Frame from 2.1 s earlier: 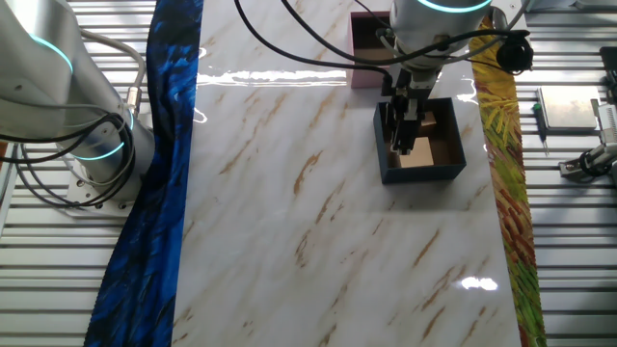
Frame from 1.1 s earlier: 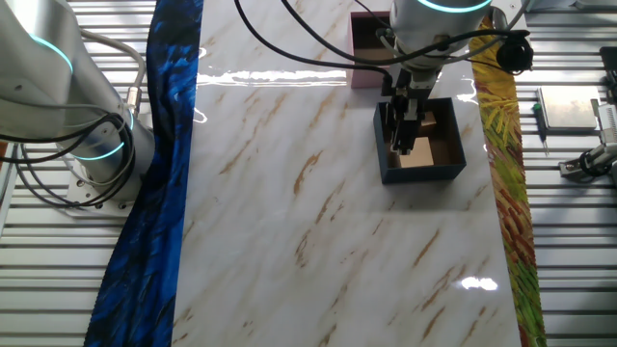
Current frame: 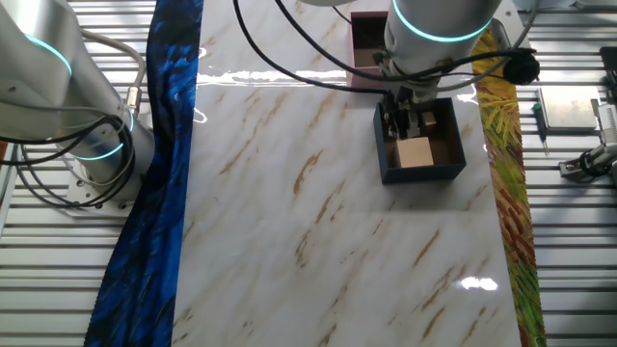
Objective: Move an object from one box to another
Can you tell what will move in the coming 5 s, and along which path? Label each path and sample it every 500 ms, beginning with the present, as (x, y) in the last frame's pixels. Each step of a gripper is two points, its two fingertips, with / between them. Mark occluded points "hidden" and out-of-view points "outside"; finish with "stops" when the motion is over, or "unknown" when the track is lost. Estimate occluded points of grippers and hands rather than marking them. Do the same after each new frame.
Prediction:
gripper: (390, 115)/(396, 133) (393, 124)/(393, 124) (393, 123)/(393, 123) (395, 121)/(395, 121) (406, 118)/(406, 118) (424, 117)/(424, 117) (436, 111)/(436, 111) (434, 109)/(434, 109) (435, 109)/(435, 109) (432, 110)/(432, 110) (428, 107)/(428, 107)

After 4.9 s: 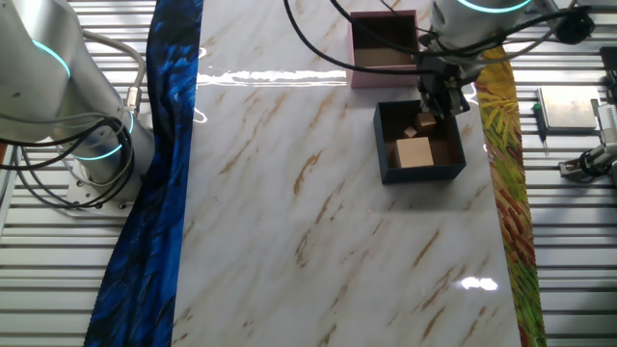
gripper: (427, 107)/(427, 107) (429, 107)/(429, 107) (429, 107)/(429, 107) (427, 107)/(427, 107) (426, 104)/(429, 110) (429, 100)/(434, 109) (436, 110)/(441, 119) stops

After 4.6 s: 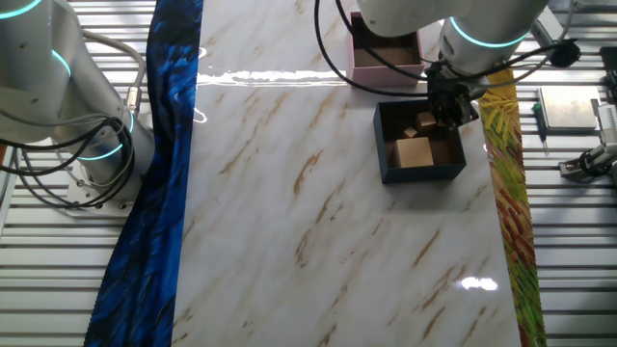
gripper: (436, 112)/(441, 120) (435, 112)/(440, 121) (432, 108)/(442, 124) (432, 109)/(443, 125) (430, 111)/(441, 127) (429, 115)/(440, 131) stops

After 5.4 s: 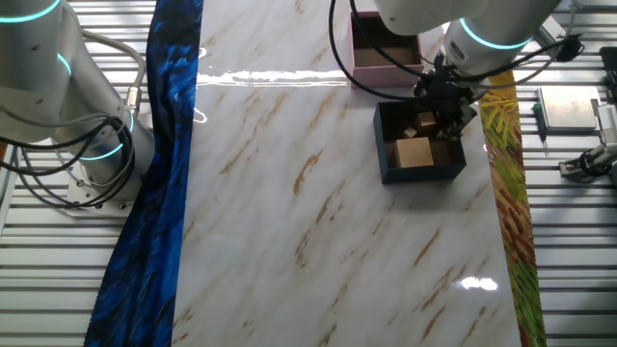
gripper: (421, 109)/(439, 132) (410, 112)/(428, 134) (411, 114)/(430, 135) (411, 118)/(430, 140) (408, 123)/(420, 137) stops

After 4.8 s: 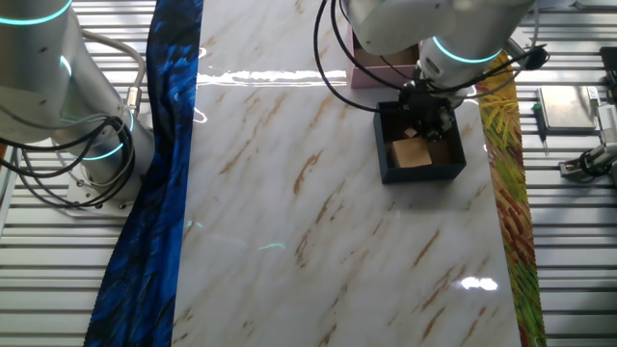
small wooden cube: (411, 132) (411, 130) (411, 129) (411, 129) (411, 129) (411, 129) (411, 129) (411, 129) (414, 128) (417, 126) (418, 122)
gripper: (407, 122)/(420, 136) (404, 119)/(423, 139) (407, 122)/(419, 136) (407, 122)/(419, 136) (407, 122)/(420, 136) (409, 122)/(421, 136) (406, 124)/(418, 138) (407, 124)/(419, 138) (411, 127)/(417, 133) (417, 122)/(422, 129) (416, 112)/(421, 118)

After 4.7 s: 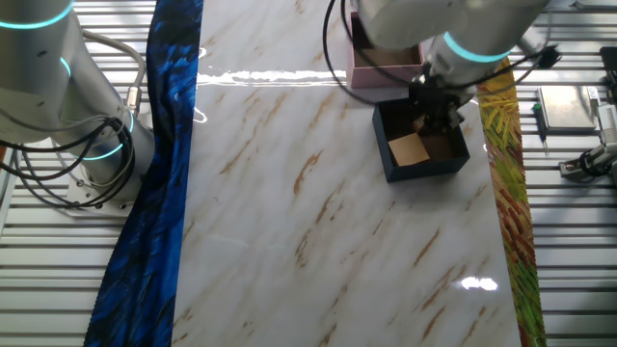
small wooden cube: (418, 124) (418, 120) (417, 116) (416, 116) (416, 117) (416, 117) (415, 116) (422, 110) (430, 90) (432, 77) (430, 54)
gripper: (419, 119)/(424, 125) (416, 110)/(421, 116) (416, 109)/(421, 115) (415, 112)/(421, 118) (415, 113)/(421, 119) (416, 112)/(421, 118) (415, 113)/(421, 119) (420, 106)/(425, 112) (431, 81)/(437, 87) (429, 73)/(435, 80) (431, 50)/(436, 57)

